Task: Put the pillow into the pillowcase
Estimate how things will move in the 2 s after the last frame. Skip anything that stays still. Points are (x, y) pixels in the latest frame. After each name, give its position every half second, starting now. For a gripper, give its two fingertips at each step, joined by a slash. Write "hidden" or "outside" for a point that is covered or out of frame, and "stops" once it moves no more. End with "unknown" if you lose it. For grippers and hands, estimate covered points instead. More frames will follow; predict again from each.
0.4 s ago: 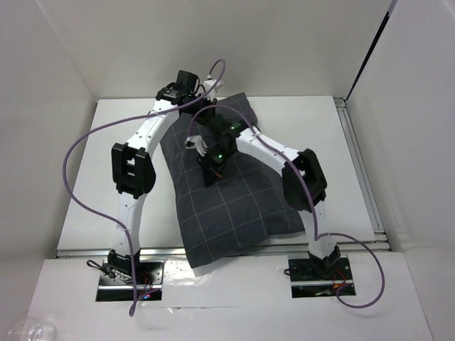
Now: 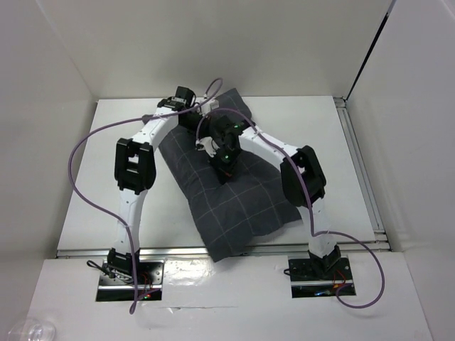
pillow in dark checked pillowcase: (227, 173) (235, 151) stops
robot's left gripper: (208, 142)/(208, 142) (186, 142)/(186, 142) (174, 123)/(182, 126) (160, 117)/(175, 121) (156, 122)/(172, 126)
robot's right gripper: (223, 182)/(223, 182) (264, 159)/(264, 159) (257, 130)/(269, 123) (295, 107)/(311, 105) (298, 120)/(313, 119)

